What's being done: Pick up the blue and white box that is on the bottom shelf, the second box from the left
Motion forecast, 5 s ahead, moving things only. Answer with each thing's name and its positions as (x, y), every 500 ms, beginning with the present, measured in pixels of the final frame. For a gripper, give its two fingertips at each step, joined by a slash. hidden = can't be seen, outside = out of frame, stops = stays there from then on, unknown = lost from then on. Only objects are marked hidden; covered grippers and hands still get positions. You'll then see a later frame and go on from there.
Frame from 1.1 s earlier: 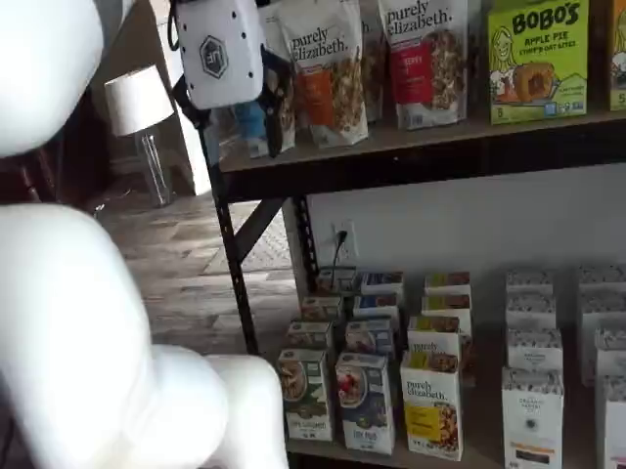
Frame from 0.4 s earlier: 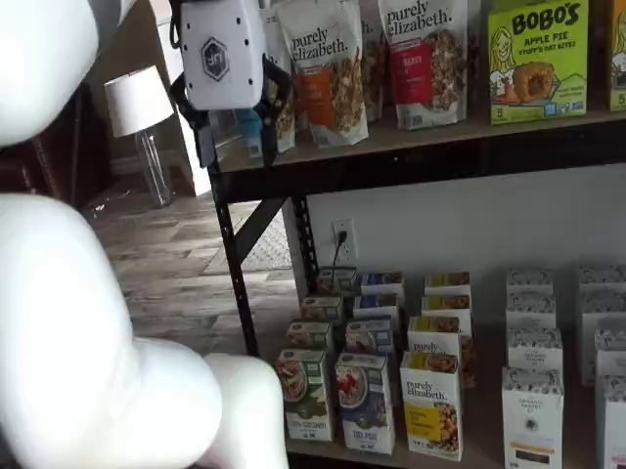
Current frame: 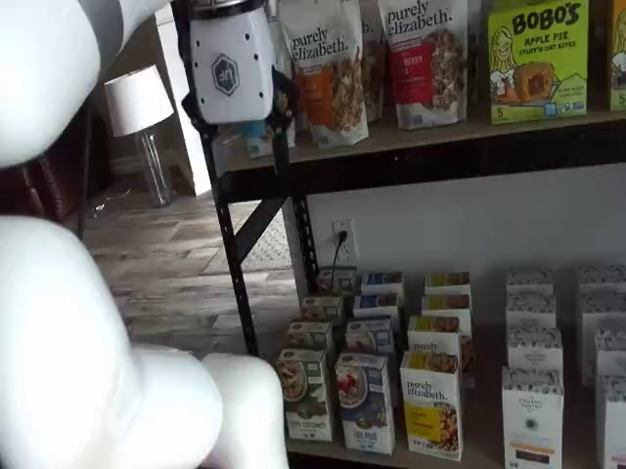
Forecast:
gripper: (221, 167)/(278, 165) (230, 203)/(284, 201) (240, 250)/(290, 251) (259, 285)/(306, 283) (276, 306)/(322, 306) (294, 319)/(338, 318) (294, 326)/(337, 327) (293, 339)/(333, 341) (300, 350)/(339, 350) (311, 360)/(349, 359) (321, 364)/(358, 364)

